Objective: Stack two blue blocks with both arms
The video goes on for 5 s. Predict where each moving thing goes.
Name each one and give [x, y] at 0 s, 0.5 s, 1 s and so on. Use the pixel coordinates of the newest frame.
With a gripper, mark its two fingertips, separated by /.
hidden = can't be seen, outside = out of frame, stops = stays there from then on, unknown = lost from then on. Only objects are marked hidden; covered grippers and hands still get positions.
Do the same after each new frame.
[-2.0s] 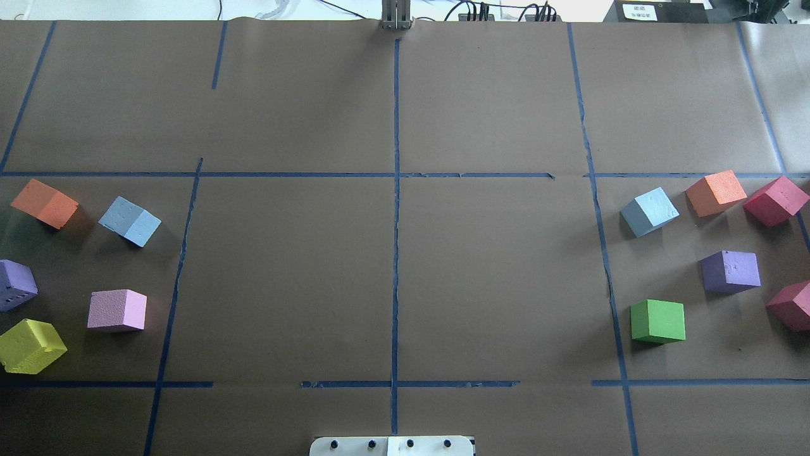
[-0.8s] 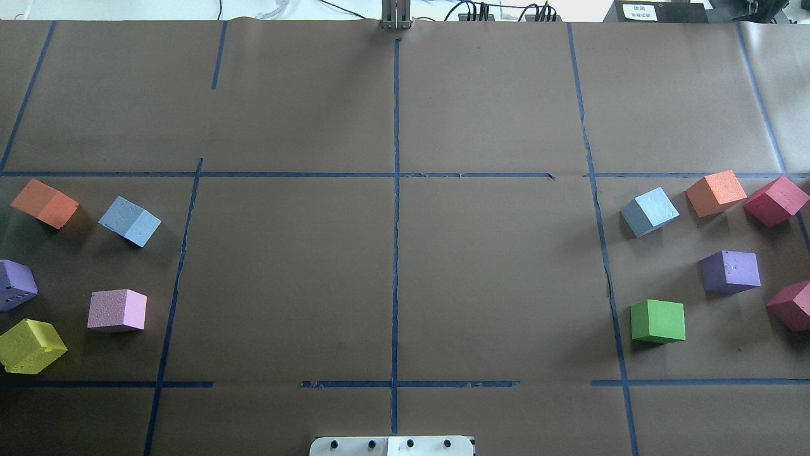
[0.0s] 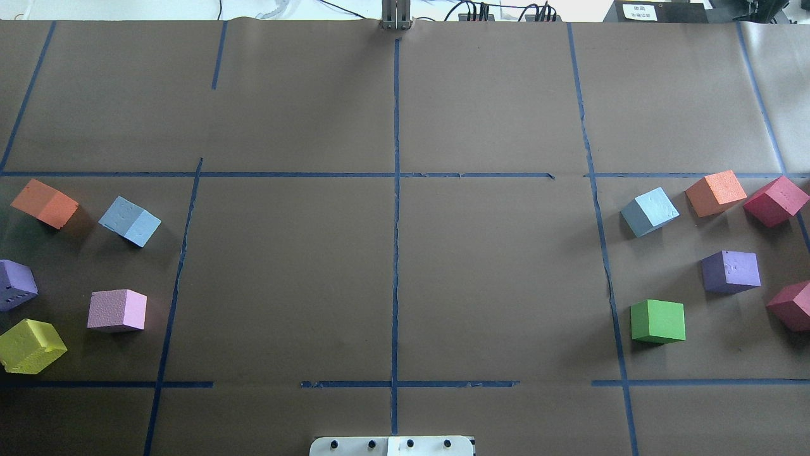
light blue block: [649, 212] [649, 212] [649, 212] [649, 212] [649, 212] [649, 212] [649, 212] [649, 214] [646, 196] [597, 184] [515, 189]
robot's right gripper: outside outside [782, 128]/outside [694, 161]/[741, 155] [654, 199]/[698, 188] [638, 219]/[680, 208] [629, 223]/[670, 211] [624, 217]/[662, 206] [635, 196]/[658, 191] [594, 169]/[618, 165] [476, 184]/[503, 183]

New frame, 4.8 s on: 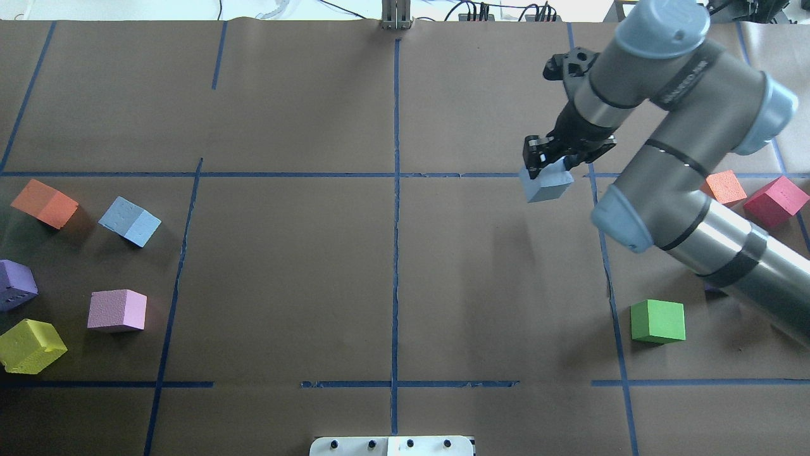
light blue block: [545, 181] [471, 200] [398, 219] [390, 223] stops
robot's left gripper: outside outside outside outside outside outside outside [38, 166]/[81, 182] [89, 199]/[128, 213] [97, 206]/[135, 220] [100, 210]/[138, 224]
robot's right gripper: [531, 175]/[556, 172] [413, 199]/[440, 200] [385, 214]/[411, 214] [377, 220]/[405, 220] [361, 211]/[409, 212] [367, 161]/[420, 166] [446, 117]/[504, 122] [580, 86]/[638, 81] [673, 78]/[731, 63] [708, 75]/[766, 59] [714, 77]/[772, 61]

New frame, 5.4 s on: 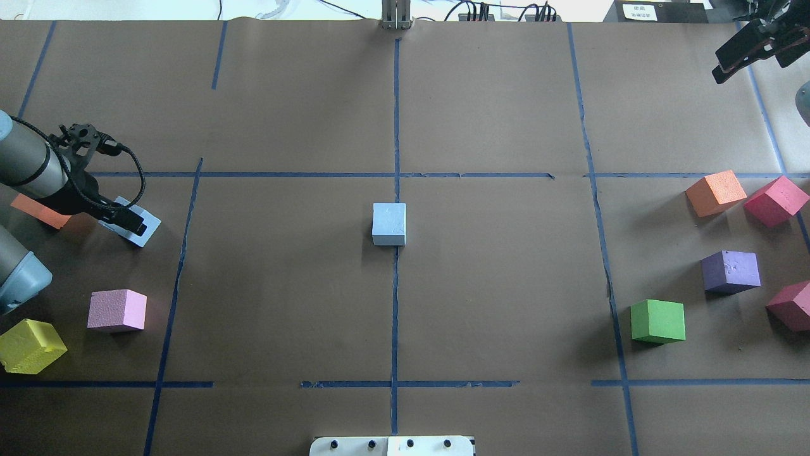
light blue block: [129, 220] [129, 219] [133, 208] [173, 176] [271, 174] [359, 178] [382, 195] [384, 205] stops
robot's left gripper: [105, 216]/[143, 231] [114, 219]/[142, 230] [117, 209]/[140, 218] [154, 175]/[181, 182] [274, 172]/[304, 174] [349, 178]/[379, 177] [368, 197]/[397, 196] [370, 208]/[398, 208] [373, 207]/[401, 207] [365, 204]/[410, 204] [365, 199]/[417, 198]
robot's right gripper: [719, 78]/[777, 63] [736, 86]/[792, 73] [783, 108]/outside outside outside outside outside stops

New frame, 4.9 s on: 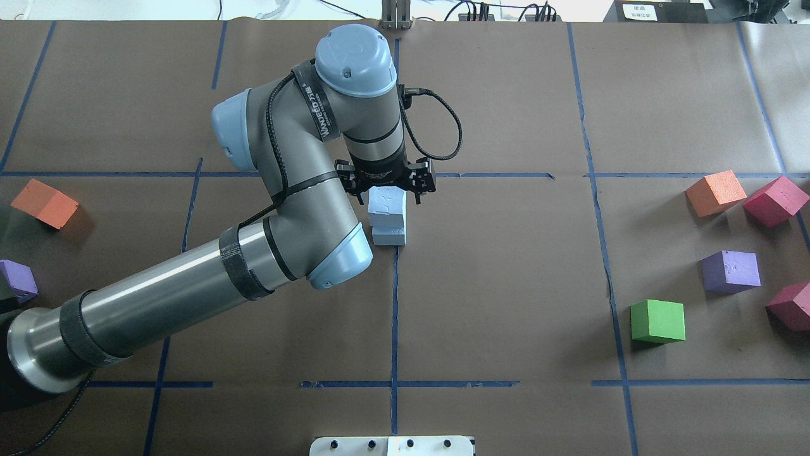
robot's left gripper: [365, 200]/[416, 200] [333, 193]/[391, 192] [192, 165]/[249, 171] outside/[53, 147] outside outside outside outside outside stops

